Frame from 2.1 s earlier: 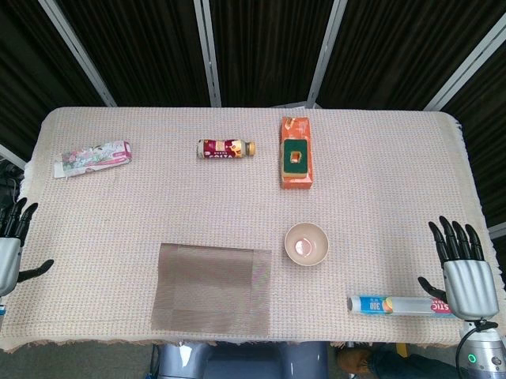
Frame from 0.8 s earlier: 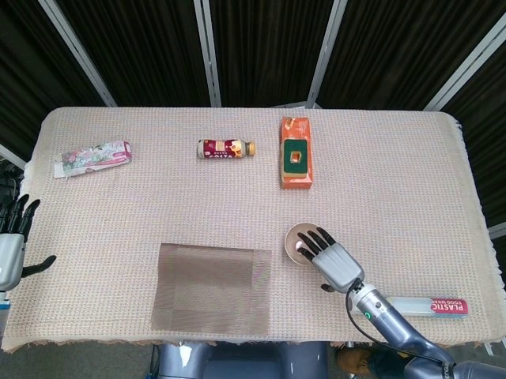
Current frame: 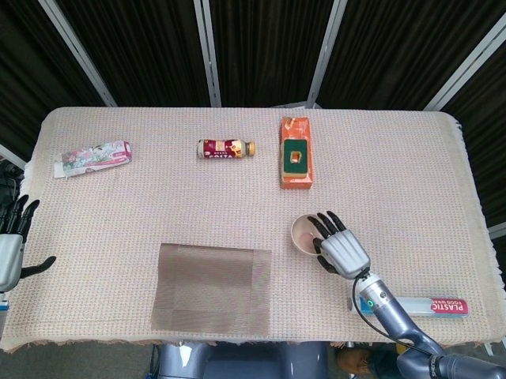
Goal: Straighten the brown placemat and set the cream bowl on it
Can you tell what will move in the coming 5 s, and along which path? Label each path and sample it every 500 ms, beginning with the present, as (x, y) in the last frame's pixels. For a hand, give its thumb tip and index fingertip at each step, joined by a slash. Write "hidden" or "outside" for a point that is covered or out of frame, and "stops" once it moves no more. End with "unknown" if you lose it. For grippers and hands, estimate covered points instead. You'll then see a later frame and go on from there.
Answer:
cream bowl: (312, 235) (358, 207) (382, 218) stops
left robot hand: (55, 257)/(39, 201) (58, 260)/(42, 203) (62, 262)/(49, 205) (88, 276)/(89, 228) (126, 307)/(130, 286) (143, 327)/(151, 314) (147, 330)/(155, 318) (150, 329)/(158, 318) (153, 325)/(160, 318) (157, 323)/(161, 320) (160, 321)/(164, 318)
right robot hand: (319, 257)/(315, 242) (359, 232)/(359, 218) (380, 242)/(378, 212) (397, 269)/(402, 218) (408, 282)/(417, 226) stops

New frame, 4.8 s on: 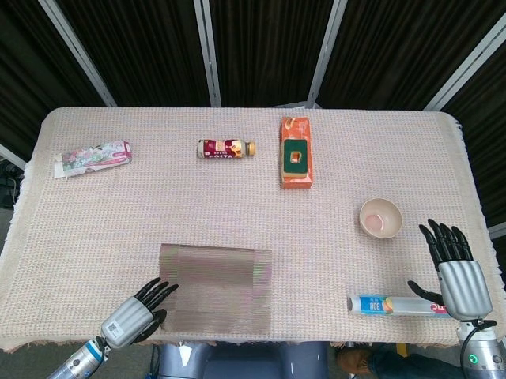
brown placemat: (213, 289) (216, 288) (212, 286) (204, 240) (205, 225) stops
left robot hand: (158, 323)/(162, 320) (164, 318)/(167, 314) (177, 251)/(179, 246) (124, 188)/(123, 182) (88, 216)/(74, 162) (62, 236)/(42, 181) (55, 244)/(34, 187) (58, 245)/(39, 189) stops
right robot hand: (409, 282)/(420, 226) (410, 281)/(421, 225) (410, 280)/(420, 224) (410, 279)/(421, 222) (389, 283)/(389, 231) (335, 282)/(312, 244) (296, 264)/(275, 241) (287, 253)/(269, 237) (283, 252)/(265, 236) (279, 251)/(261, 235) (275, 252)/(260, 236)

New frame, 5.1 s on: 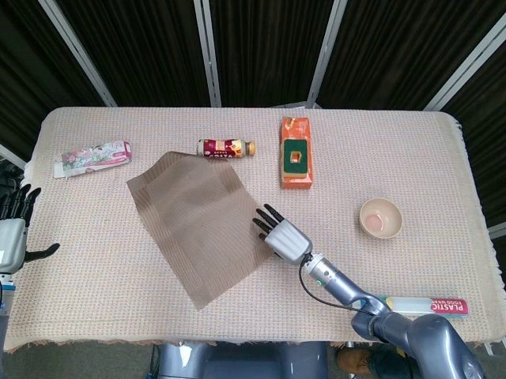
brown placemat: (205, 225) (209, 235) (242, 259) (250, 257) (250, 256) (250, 256) (250, 256) (250, 256) (254, 256) (258, 256) (260, 256)
left robot hand: (58, 245)/(40, 189) (62, 247)/(44, 191) (62, 249)/(46, 192) (61, 249)/(44, 193) (77, 252)/(69, 197) (113, 257)/(124, 215) (143, 262)/(161, 231) (160, 267)/(178, 238) (167, 268)/(185, 242) (173, 266)/(188, 248) (178, 265)/(190, 251)
right robot hand: (274, 253)/(260, 236) (277, 265)/(266, 257) (313, 247)/(304, 243) (315, 237)/(289, 218) (340, 233)/(318, 197) (389, 257)/(393, 205) (403, 273)/(414, 217) (403, 274)/(416, 218) stops

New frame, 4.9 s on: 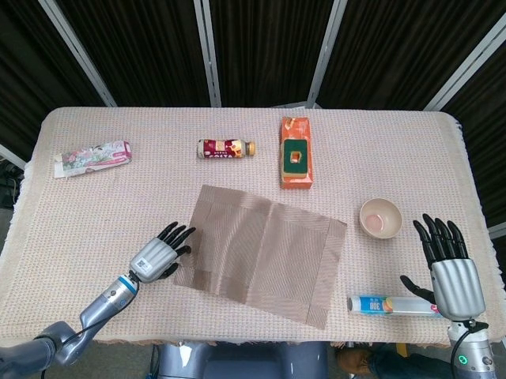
brown placemat: (260, 256) (261, 256) (261, 256) (261, 257) (263, 257) (261, 258) (252, 265) (242, 269) (236, 271) stops
left robot hand: (177, 265)/(190, 251) (180, 265)/(192, 253) (181, 266)/(193, 256) (182, 267)/(193, 258) (186, 266)/(192, 259) (180, 268)/(184, 263) (169, 286)/(173, 281) (160, 298)/(163, 294) (146, 309)/(165, 278) (114, 287)/(126, 235) (80, 251)/(69, 194)
right robot hand: (402, 277)/(414, 221) (402, 278)/(415, 222) (402, 278)/(416, 222) (402, 279)/(416, 223) (402, 279)/(416, 223) (402, 279)/(417, 223) (403, 279)/(418, 223) (403, 279)/(420, 223) (403, 279)/(419, 223) (398, 276)/(408, 220) (391, 267)/(391, 213)

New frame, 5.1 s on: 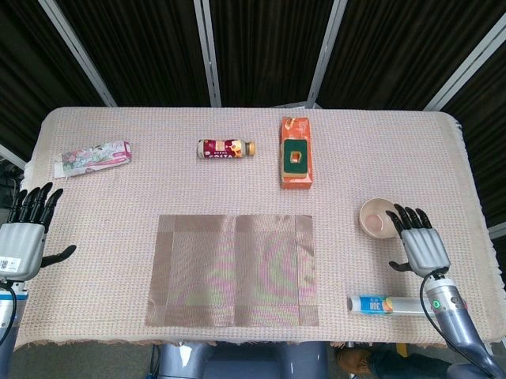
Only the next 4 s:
cream bowl: (380, 218) (380, 218) (379, 216) (360, 217) (305, 236) (245, 258) (230, 260) stops
left robot hand: (75, 247)/(62, 190) (66, 241)/(48, 183) (66, 242)/(49, 184) (68, 243)/(51, 185) (68, 242)/(51, 184) (65, 240)/(48, 182) (65, 241)/(47, 183) (65, 243)/(47, 185) (58, 253)/(39, 196)
right robot hand: (390, 264)/(387, 212) (387, 257)/(384, 223) (384, 238)/(386, 228) (363, 242)/(364, 232) (314, 257)/(310, 247) (259, 272)/(249, 261) (248, 272)/(232, 259) (258, 266)/(231, 247) (328, 259)/(311, 219)

